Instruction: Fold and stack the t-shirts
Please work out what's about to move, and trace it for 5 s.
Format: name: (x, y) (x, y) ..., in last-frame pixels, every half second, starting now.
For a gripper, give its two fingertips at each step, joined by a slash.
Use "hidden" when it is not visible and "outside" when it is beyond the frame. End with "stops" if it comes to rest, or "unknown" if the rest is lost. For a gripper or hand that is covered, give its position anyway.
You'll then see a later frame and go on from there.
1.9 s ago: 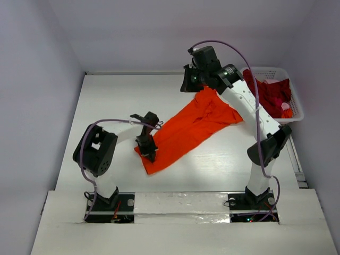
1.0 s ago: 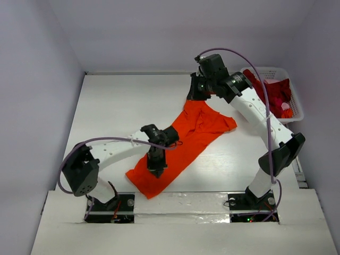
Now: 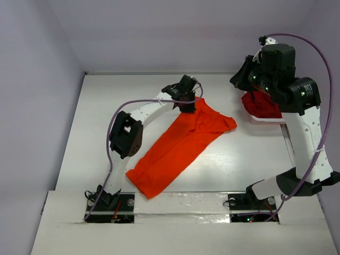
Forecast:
orange t-shirt: (180, 145) (180, 145) (180, 145) (180, 145) (180, 145) (180, 145) (177, 144) (169, 138) (162, 133) stops
robot's left gripper: (194, 113)/(194, 113) (210, 113)/(210, 113) (206, 120)/(206, 120) (191, 114)/(191, 114) (198, 109)/(198, 109) (201, 110)/(201, 110) (195, 111)/(195, 111) (171, 99)/(171, 99) (158, 96)/(158, 95) (150, 87)/(151, 87) (131, 108)/(131, 107)
robot's right gripper: (233, 78)/(233, 78) (234, 82)/(234, 82) (234, 84)/(234, 84) (231, 85)/(231, 85) (230, 85)/(230, 85) (231, 85)/(231, 85) (231, 85)/(231, 85) (229, 93)/(229, 93) (228, 93)/(228, 93) (224, 99)/(224, 99) (200, 132)/(200, 132)

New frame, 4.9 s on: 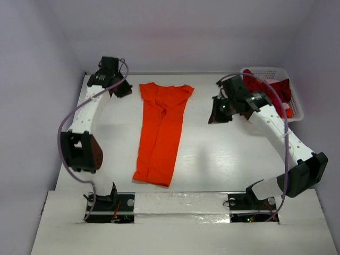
orange t-shirt: (161, 133) (161, 133) (161, 133) (161, 133) (161, 134) (162, 138) (164, 138) (166, 137) (168, 136) stops
robot's left gripper: (131, 93)/(132, 92) (126, 137)/(126, 136) (127, 150)/(127, 150) (127, 151)/(127, 151) (127, 152)/(127, 152) (126, 149)/(127, 148) (126, 152)/(127, 152) (129, 162)/(129, 161) (134, 165)/(135, 165) (141, 167)/(144, 166) (148, 177)/(153, 175)
robot's right gripper: (208, 123)/(208, 123) (179, 154)/(179, 154) (168, 171)/(168, 171) (161, 174)/(161, 174) (161, 177)/(161, 177) (164, 181)/(164, 181) (170, 180)/(170, 180) (177, 179)/(177, 179) (184, 176)/(184, 176) (188, 172)/(192, 172) (187, 168)/(198, 168)

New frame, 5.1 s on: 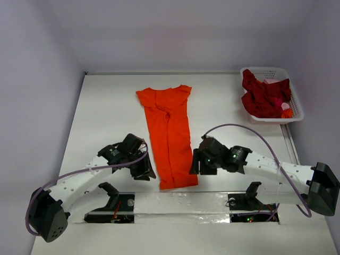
robot's left gripper: (150, 179)/(155, 177) (163, 187)/(167, 185) (159, 193)/(164, 192) (157, 190)/(160, 188) (156, 188)/(159, 186) (160, 183)/(164, 182) (160, 185)/(163, 183) (155, 185)/(158, 184) (157, 184)/(161, 183) stops
robot's right gripper: (190, 172)/(200, 173) (191, 178)/(202, 178) (190, 180)/(201, 180) (189, 180)/(200, 180) (188, 180)/(199, 180) stops

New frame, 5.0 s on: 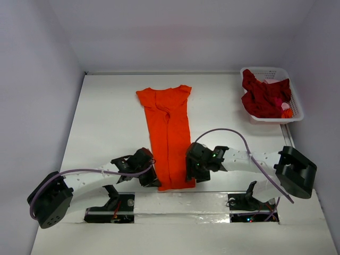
robot's right gripper: (186, 181)/(197, 181) (186, 181)/(194, 181) (187, 181)/(196, 182) (189, 187)/(197, 186) (186, 191)/(195, 191) (185, 190)/(193, 190) (184, 187)/(193, 187) (186, 185)/(194, 185) (185, 186)/(194, 186) (185, 186)/(193, 186) (187, 186)/(189, 186)

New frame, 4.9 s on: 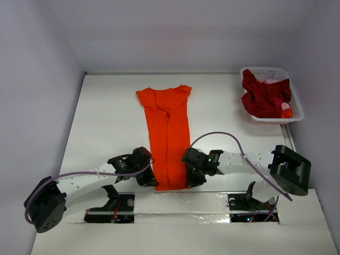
orange t-shirt: (168, 136) (168, 136) (167, 134) (167, 132) (167, 127) (167, 124) (167, 122) stops
robot's left gripper: (157, 184)/(158, 184) (158, 182)/(158, 181) (159, 177)/(160, 177) (160, 172)/(160, 172) (158, 162)/(158, 162) (155, 152)/(156, 152) (156, 147)/(156, 146) (154, 143)/(155, 143) (153, 140)/(154, 140) (152, 139)/(152, 139) (153, 134)/(154, 134)
robot's right gripper: (186, 186)/(190, 186) (189, 186)/(189, 186) (185, 176)/(185, 176) (187, 173)/(187, 173) (187, 163)/(187, 163) (186, 153)/(186, 153) (188, 146)/(188, 146) (187, 141)/(187, 141) (186, 137)/(186, 137) (186, 136)/(186, 136) (186, 132)/(186, 132)

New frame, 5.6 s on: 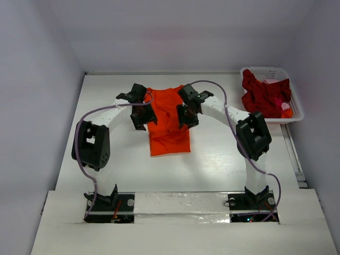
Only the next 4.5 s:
robot's left gripper: (146, 129)/(155, 124) (148, 125)/(149, 125) (159, 146)/(159, 145) (159, 146)/(159, 146) (152, 136)/(153, 136) (148, 132)/(148, 131) (156, 128)/(157, 128) (159, 132)/(159, 132) (155, 127)/(155, 127) (146, 117)/(147, 117)
robot's right gripper: (180, 128)/(188, 128) (188, 127)/(188, 127) (183, 138)/(183, 138) (179, 138)/(179, 138) (174, 127)/(174, 127) (181, 123)/(181, 123) (182, 123)/(182, 123) (183, 122)/(183, 122) (183, 121)/(183, 121) (184, 119)/(184, 119)

